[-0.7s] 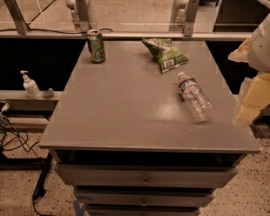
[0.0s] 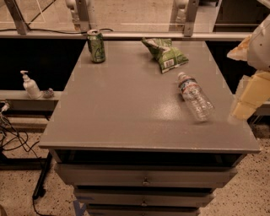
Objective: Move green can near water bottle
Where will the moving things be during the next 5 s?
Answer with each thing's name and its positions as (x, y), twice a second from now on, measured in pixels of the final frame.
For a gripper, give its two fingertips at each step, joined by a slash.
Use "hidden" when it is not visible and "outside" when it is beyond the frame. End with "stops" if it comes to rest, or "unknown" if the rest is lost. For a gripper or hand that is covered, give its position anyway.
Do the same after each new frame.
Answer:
green can: (96, 46) (96, 46) (96, 46) (96, 46) (96, 46) (96, 46) (96, 46) (96, 46) (96, 46) (99, 47) (108, 49)
robot gripper: (232, 121)/(234, 98) (195, 102)/(198, 85) (169, 91)/(172, 76) (147, 83)/(151, 69) (125, 75)/(131, 62) (108, 69)/(114, 56) (90, 64)/(97, 51) (85, 59)/(92, 46) (85, 52)/(91, 40) (92, 48)/(95, 41) (102, 47)/(104, 41)

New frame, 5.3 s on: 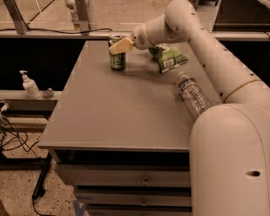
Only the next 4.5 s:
green can: (117, 52) (134, 50) (152, 43) (163, 44) (171, 52) (171, 64) (169, 68) (167, 70) stops
robot gripper: (110, 51)/(113, 44) (128, 50)/(131, 42) (147, 43)/(149, 36) (159, 44)/(161, 36) (167, 53)/(169, 45) (168, 64)/(171, 55) (166, 70)/(169, 58) (164, 73)/(168, 59) (163, 74)/(168, 58) (176, 77)/(183, 50)

